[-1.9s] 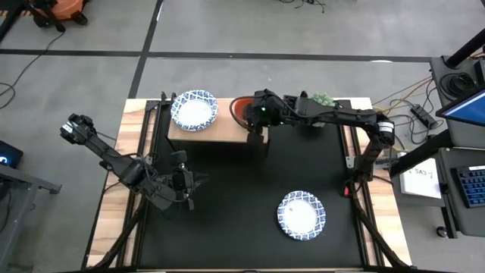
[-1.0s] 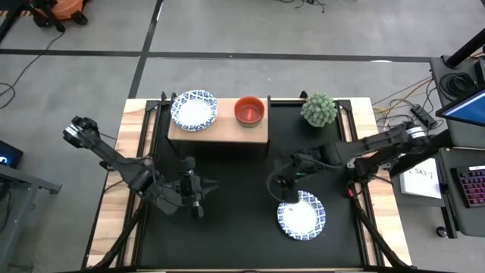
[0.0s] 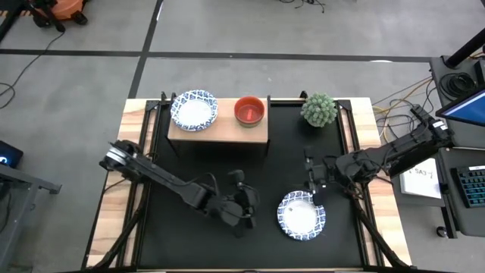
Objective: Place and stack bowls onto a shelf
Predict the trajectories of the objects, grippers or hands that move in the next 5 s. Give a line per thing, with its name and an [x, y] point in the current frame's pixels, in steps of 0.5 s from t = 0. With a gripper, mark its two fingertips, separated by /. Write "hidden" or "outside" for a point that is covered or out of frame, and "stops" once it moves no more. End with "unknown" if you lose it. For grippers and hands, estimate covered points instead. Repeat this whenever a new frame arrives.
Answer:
blue and white patterned bowl: [302, 215] [302, 215] [302, 215] [302, 215] [302, 215] [302, 215] [297, 219] [286, 222] [276, 218] [272, 216] [258, 205]
left gripper: [258, 207]/[258, 199] [273, 210]/[275, 199] [276, 213]/[280, 203] [278, 214]/[284, 206] [280, 211]/[285, 207] [281, 211]/[284, 208] [276, 212]/[279, 210] [267, 212]/[270, 210] [258, 206]/[261, 205] [254, 205]/[257, 203] [241, 194]/[244, 192]

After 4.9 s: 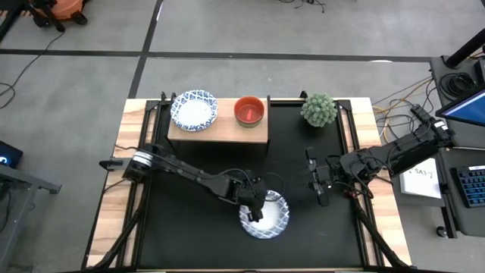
blue and white patterned bowl: [264, 214] [233, 168] [194, 105] [188, 98] [187, 101] [188, 104] [189, 105] [191, 106] [193, 108] stops
left gripper: [247, 202]/[250, 200] [214, 162]/[217, 160] [174, 108]/[177, 106] [169, 104]/[172, 102] [168, 106]/[171, 104] [168, 109]/[173, 106] [167, 111]/[176, 105] [180, 130]/[185, 125] [194, 150]/[194, 144] [199, 160]/[198, 155] [193, 157]/[192, 152]
right gripper: [296, 177]/[299, 187] [296, 177]/[299, 187] [296, 178]/[299, 187] [296, 178]/[299, 187] [296, 178]/[299, 187] [296, 178]/[299, 187] [296, 178]/[299, 187] [296, 178]/[299, 187] [296, 178]/[299, 187] [298, 175]/[301, 183] [306, 167]/[307, 174]

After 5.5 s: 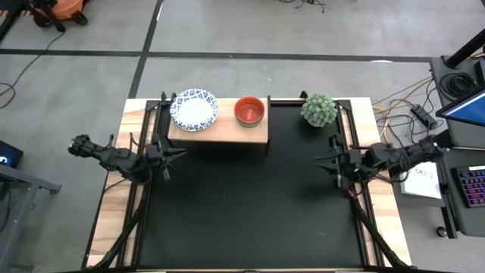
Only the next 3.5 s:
left gripper: [187, 153]/[186, 149] [189, 157]/[188, 153] [183, 144]/[181, 141] stops
right gripper: [313, 159]/[314, 165] [309, 161]/[310, 166] [309, 149]/[308, 153] stops

